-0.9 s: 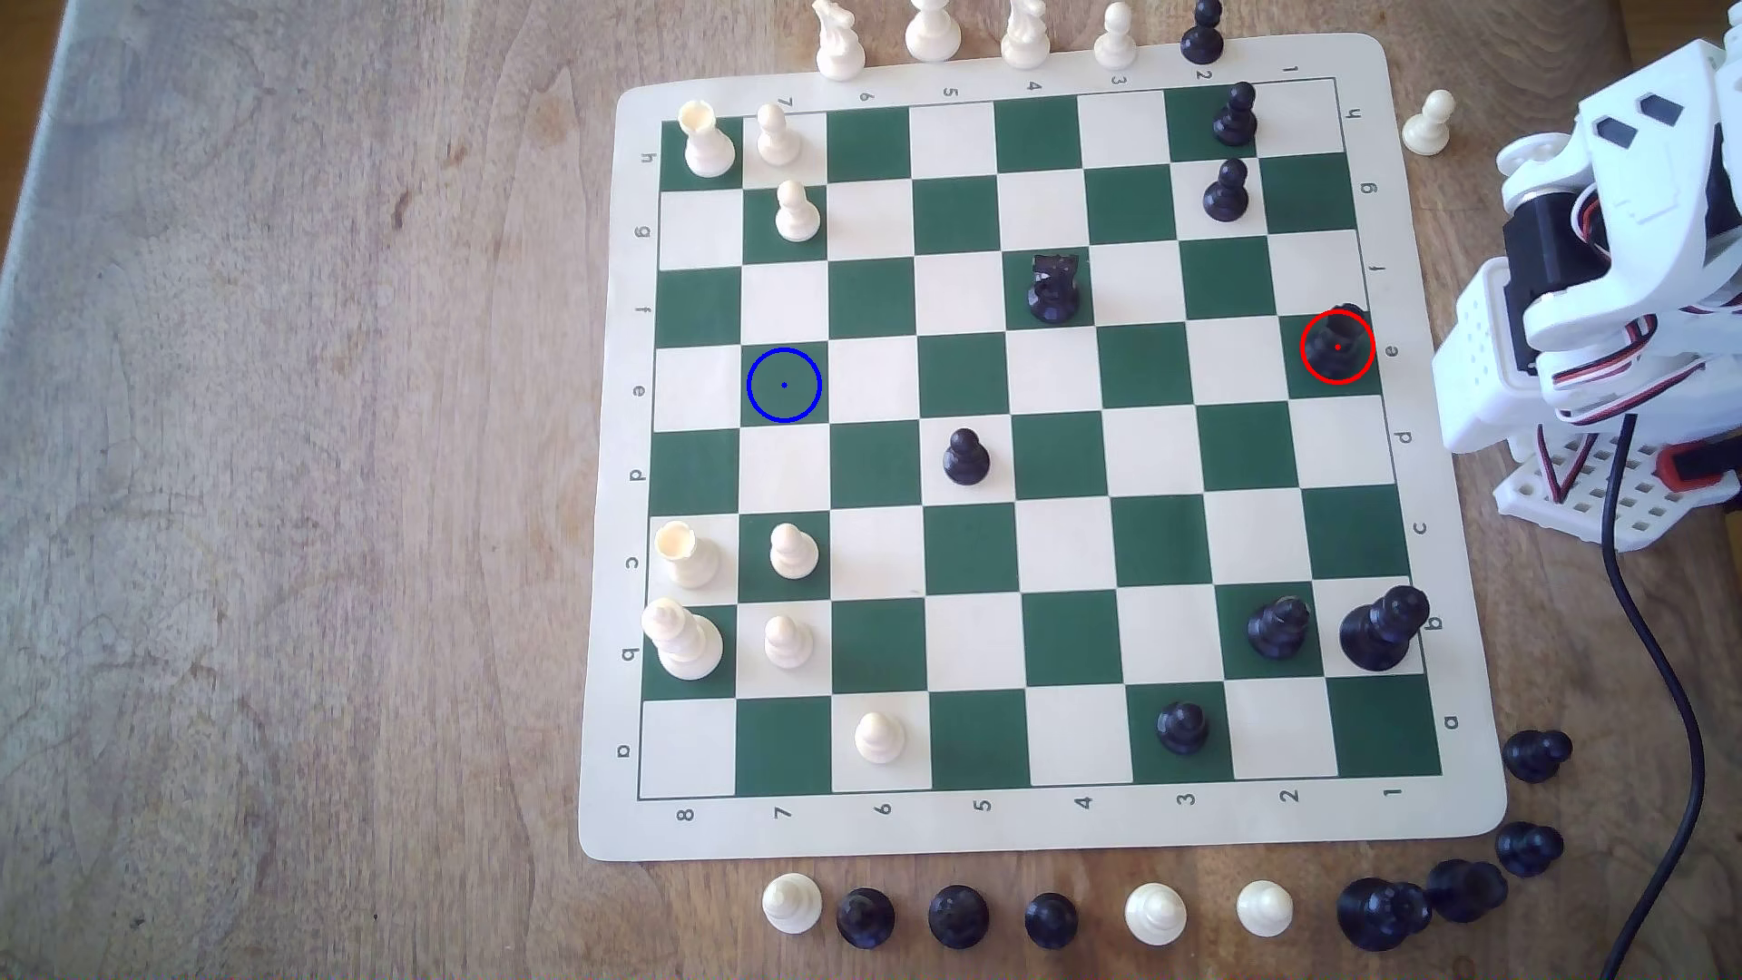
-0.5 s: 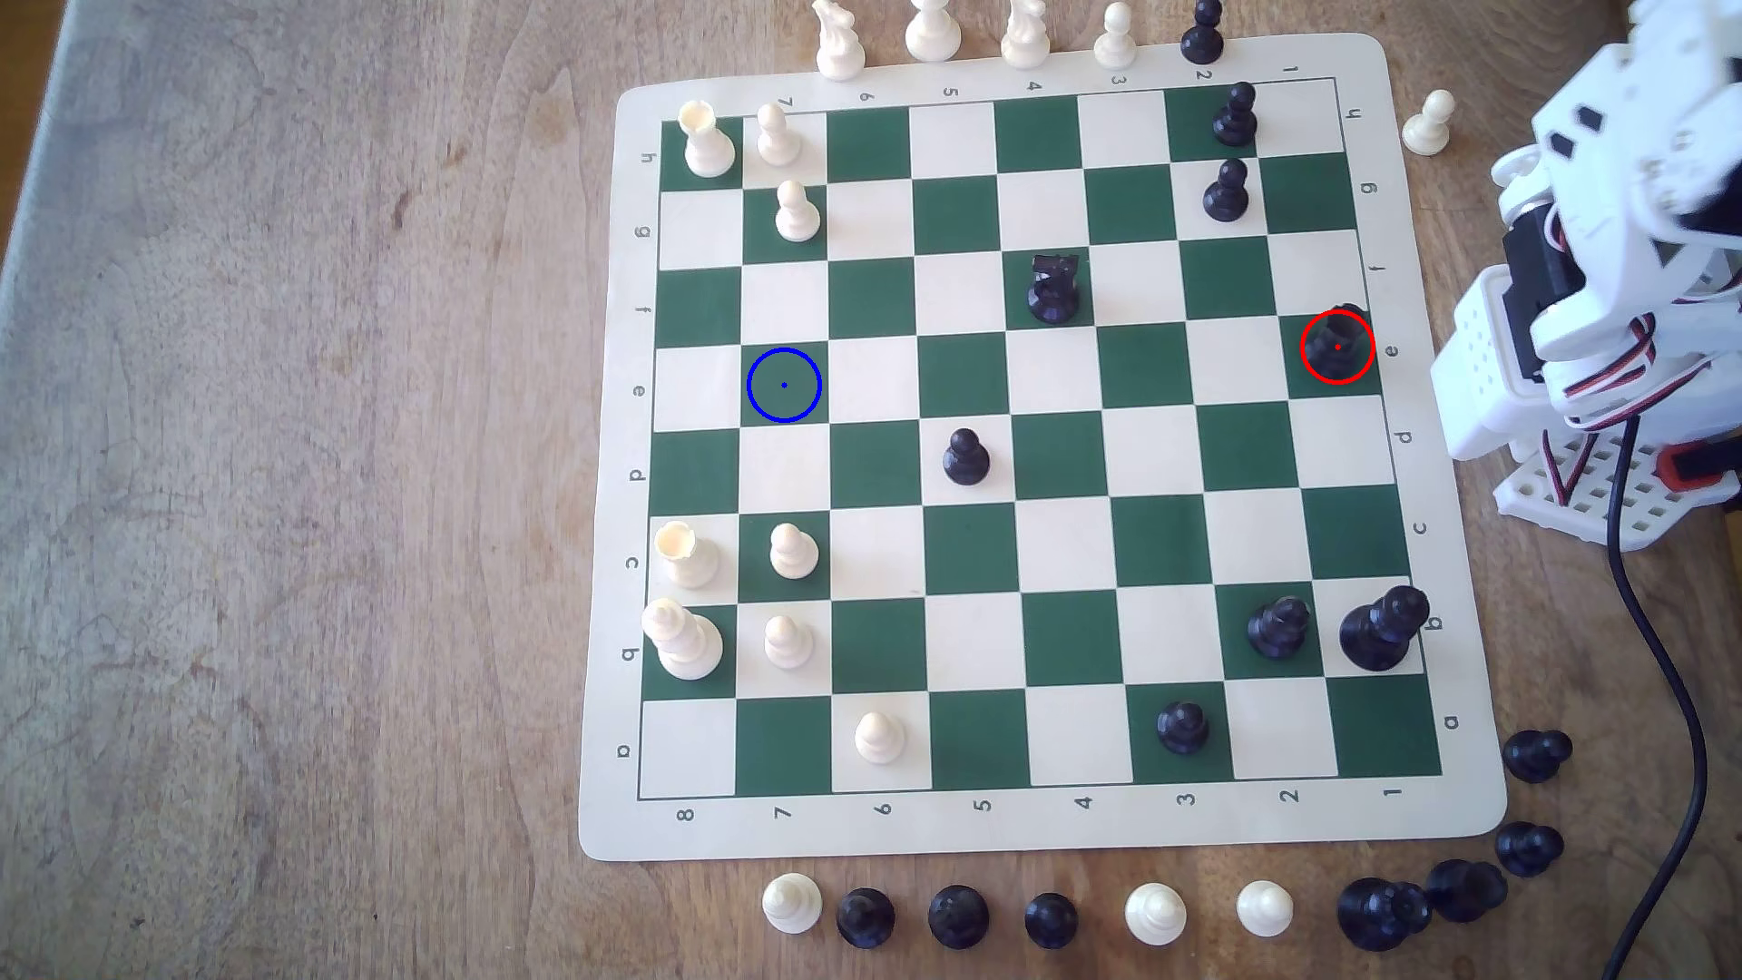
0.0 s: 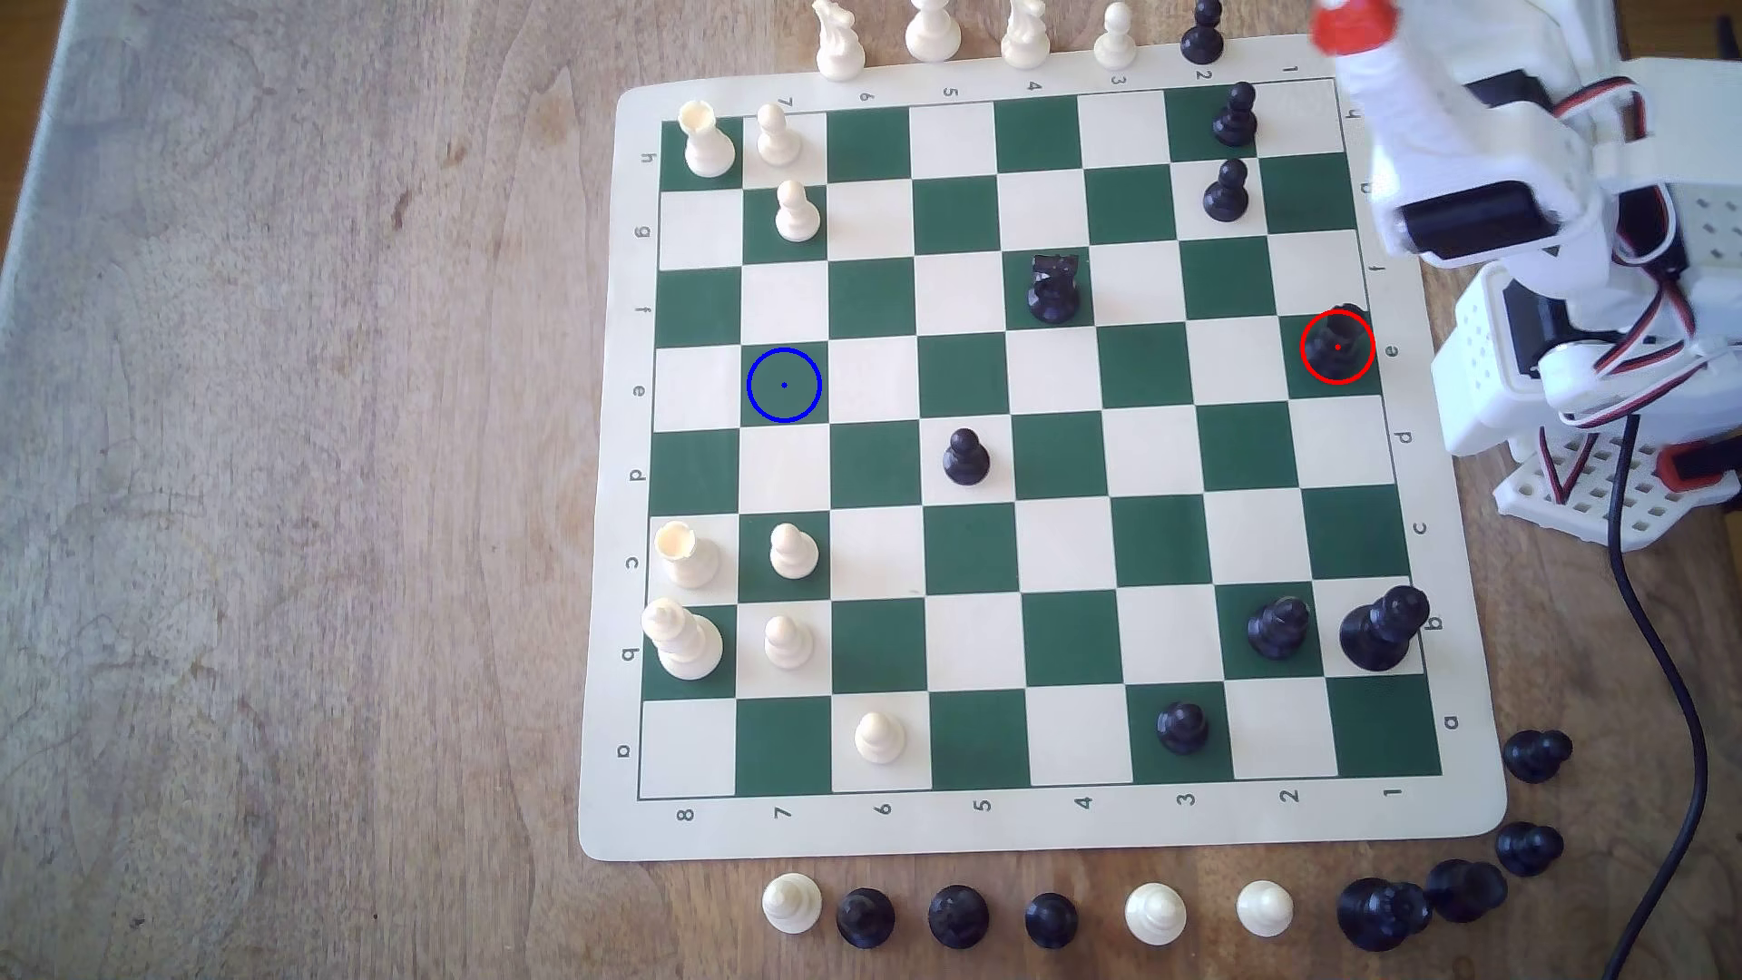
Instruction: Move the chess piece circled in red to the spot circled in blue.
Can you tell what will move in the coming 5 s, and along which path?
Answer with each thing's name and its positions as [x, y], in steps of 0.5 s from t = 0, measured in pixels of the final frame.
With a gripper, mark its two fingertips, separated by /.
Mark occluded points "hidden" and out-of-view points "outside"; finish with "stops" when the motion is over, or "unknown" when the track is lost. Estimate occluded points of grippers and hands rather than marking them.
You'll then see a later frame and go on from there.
black chess rook: [1336, 343] [1336, 343] [1336, 343] [1336, 343] [1336, 343] [1336, 343] [1336, 343] [1336, 343] [1336, 343] [1283, 322] [1216, 296]
white gripper with red fingertips: [1339, 3]/[1334, 27] [1187, 139]/[1191, 177] [1281, 133]/[1278, 172] [1356, 175]/[1330, 224] [1353, 242]/[1319, 287] [1357, 297]/[1323, 339] [1356, 314]/[1323, 353] [1351, 327]/[1323, 363] [1346, 334]/[1323, 365] [1291, 312]/[1269, 342] [1225, 283]/[1203, 313]

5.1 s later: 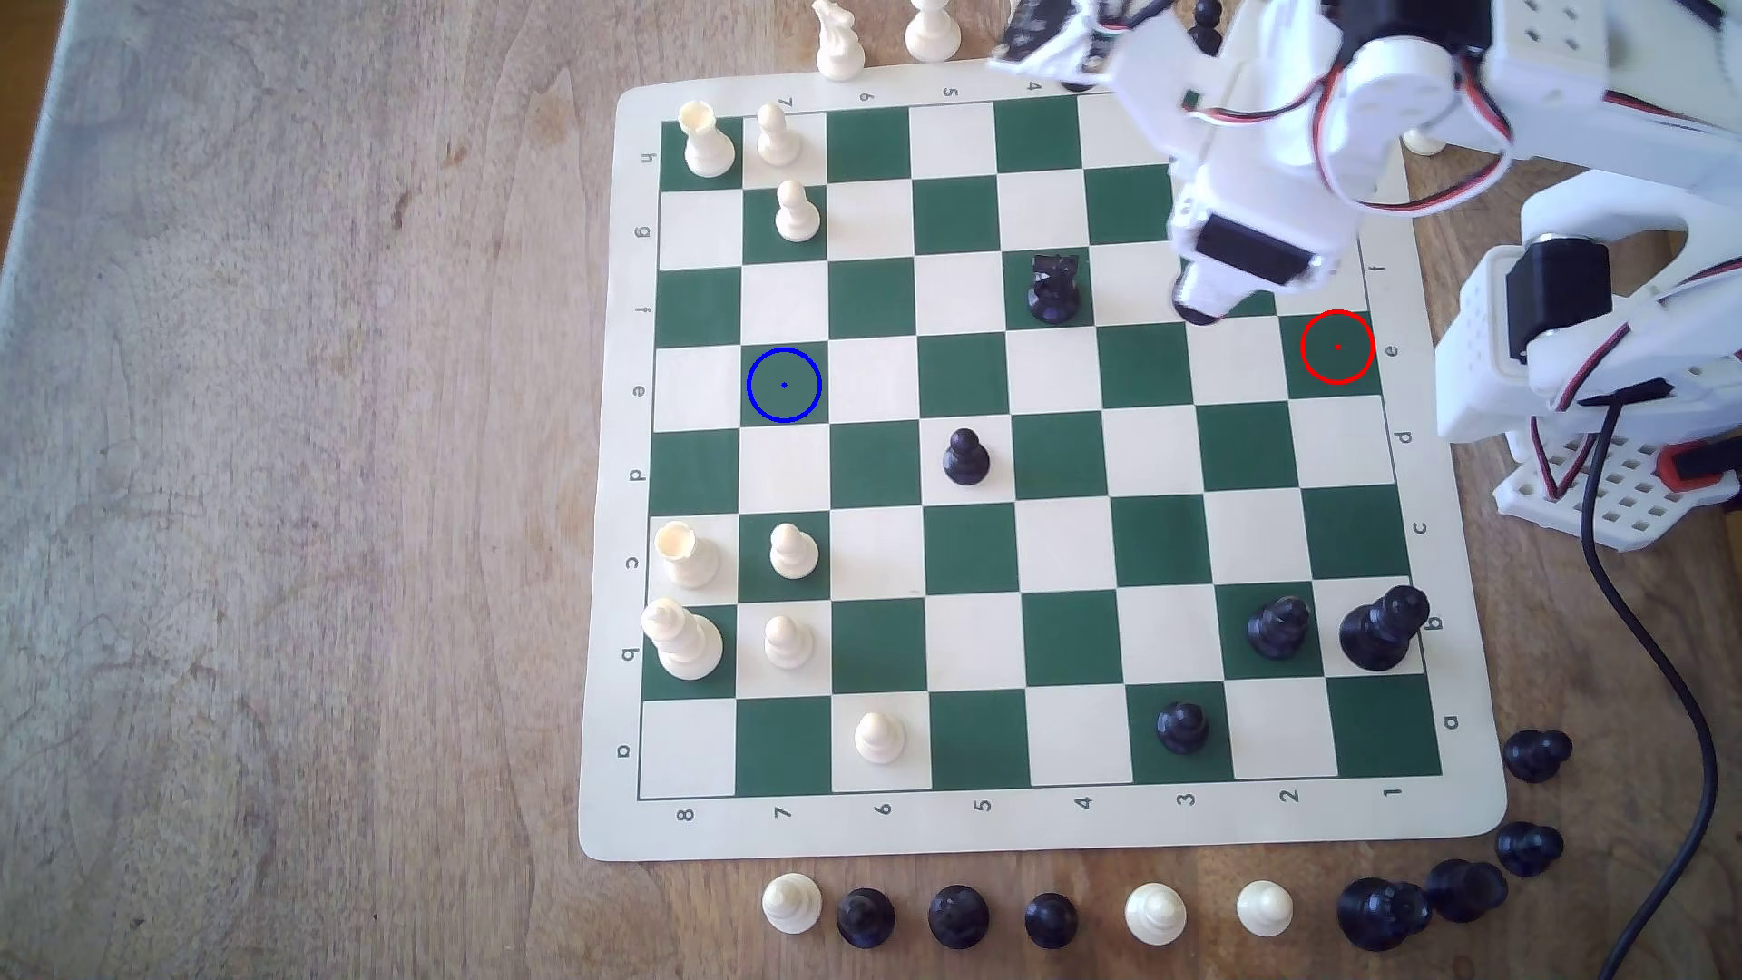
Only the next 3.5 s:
black chess rook: [1203, 291] [1047, 330] [891, 368] [840, 378] [815, 381] [789, 384] stops
white gripper with red fingertips: [1211, 278]/[1189, 308] [1053, 316]/[1035, 346] [894, 354]/[880, 384] [844, 364]/[831, 394] [821, 367]/[807, 397] [797, 370]/[784, 400] stops

